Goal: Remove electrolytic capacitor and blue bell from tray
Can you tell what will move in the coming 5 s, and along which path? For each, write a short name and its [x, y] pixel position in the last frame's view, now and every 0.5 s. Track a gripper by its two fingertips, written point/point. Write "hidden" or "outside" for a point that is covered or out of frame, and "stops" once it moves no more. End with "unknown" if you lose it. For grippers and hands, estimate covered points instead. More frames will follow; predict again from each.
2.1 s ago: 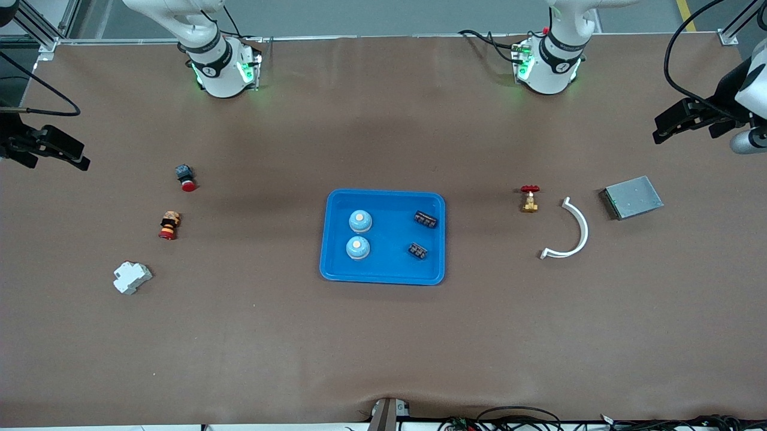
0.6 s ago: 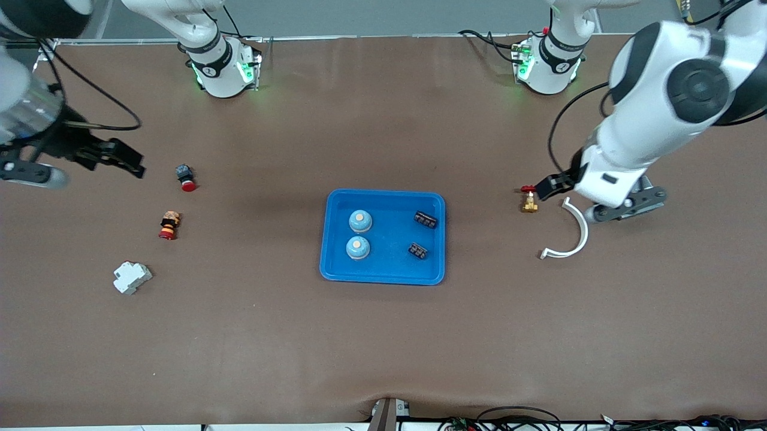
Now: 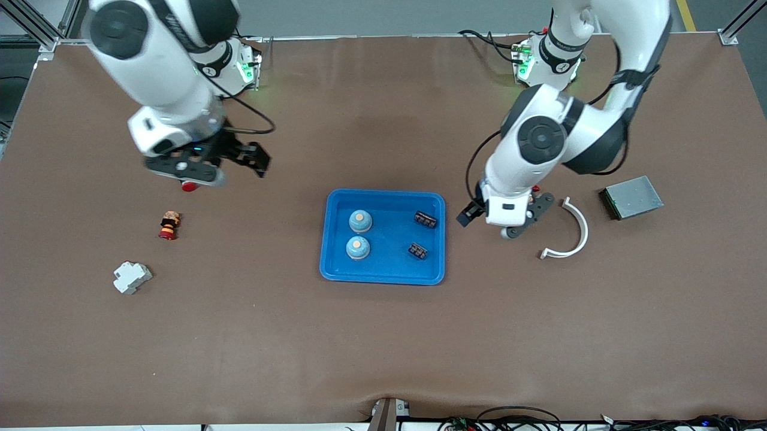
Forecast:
blue bell: [361, 220] [361, 220] [361, 220] [361, 220] [361, 220] [361, 220] [361, 220] [362, 222] [358, 226] [316, 235] [263, 230]
robot's left gripper: [467, 220]/[491, 199] [435, 227]/[449, 205] [422, 228]/[432, 209] [421, 225]/[429, 208] [419, 221]/[423, 213] [432, 238]/[436, 229] [510, 252]/[514, 242] [552, 238]/[558, 229] [553, 227]/[559, 219] [551, 234]/[562, 219] [524, 260]/[538, 229]
robot's right gripper: [219, 165]/[259, 173] [287, 184]/[324, 189] [314, 190]/[347, 196] [335, 204]/[366, 212] [343, 216]/[373, 224] [344, 219]/[373, 226] [347, 218]/[375, 224] [353, 221]/[373, 226] [350, 223]/[371, 228] [300, 236]/[324, 238] [249, 229]/[273, 228]

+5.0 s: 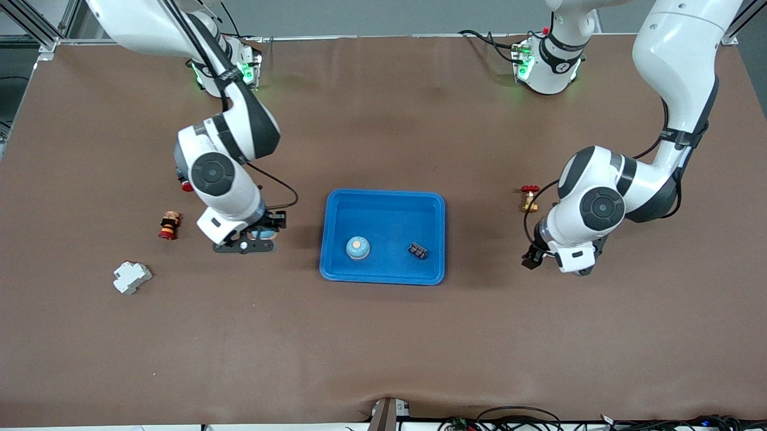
blue bell: [266, 230] [238, 227] [225, 225] [224, 224] [227, 223] [229, 223] [229, 223] hidden hidden [229, 223] [229, 223]
black electrolytic capacitor: [417, 250] [417, 250] hidden hidden hidden [446, 261] [518, 269] [551, 271] [583, 273] [591, 274] [591, 274]
robot's left gripper: [528, 257]/[543, 228] [456, 260]/[472, 230] [418, 261]/[435, 240] [414, 257]/[428, 240] [415, 251]/[422, 243] [439, 263]/[446, 254] [533, 267]/[542, 258] [600, 268]/[609, 260] [596, 275]/[604, 268] [592, 281]/[608, 265] [619, 278]/[649, 255]
robot's right gripper: [253, 229]/[277, 229] [223, 227]/[246, 224] [210, 226]/[232, 223] [211, 225]/[233, 222] [215, 226]/[235, 223] [217, 225]/[238, 222] [217, 226]/[239, 223] [212, 230]/[242, 224] [233, 230]/[265, 228] [300, 219]/[333, 223] [333, 225]/[364, 231]

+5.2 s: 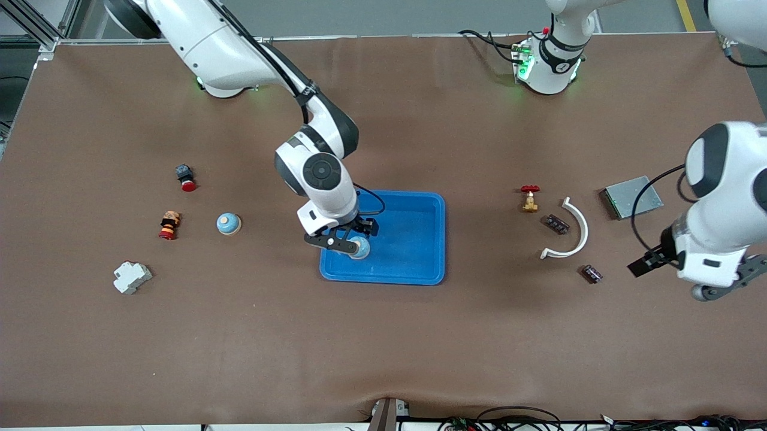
blue bell: [357, 248] [357, 248] [357, 248] [357, 248] [357, 248] [356, 248] [341, 252] [281, 260] [221, 269] [209, 266] [214, 265]
robot's left gripper: [636, 270]/[671, 249] [661, 232]/[704, 213] [677, 193]/[729, 181] [679, 154]/[733, 144] [668, 151]/[720, 143] [661, 149]/[712, 142] [658, 150]/[709, 143] [653, 148]/[704, 141] [642, 144]/[693, 138] [645, 138]/[697, 133] [646, 134]/[698, 128]
robot's right gripper: [336, 227]/[367, 234] [338, 235]/[369, 242] [341, 243]/[370, 251] [344, 243]/[373, 251] [347, 246]/[370, 252] [348, 245]/[369, 251] [330, 247]/[352, 253] [261, 264]/[286, 265] [209, 271]/[233, 267] [202, 268]/[224, 264] [207, 266]/[229, 261]

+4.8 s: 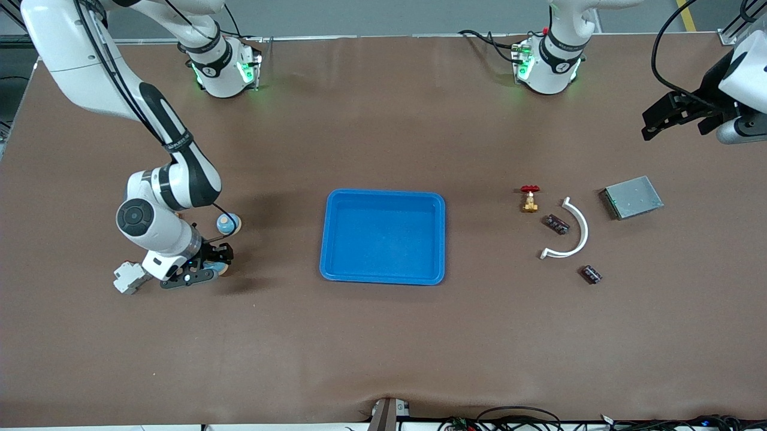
robot's right gripper: [205, 267]/[228, 262] [208, 267]/[230, 262] [205, 268]/[227, 263] [205, 268]/[227, 263] [201, 268]/[231, 261] [189, 268]/[221, 261] [168, 272]/[204, 265] [143, 262]/[184, 258] [121, 224]/[165, 222] [89, 197]/[135, 198] [75, 184]/[121, 186]

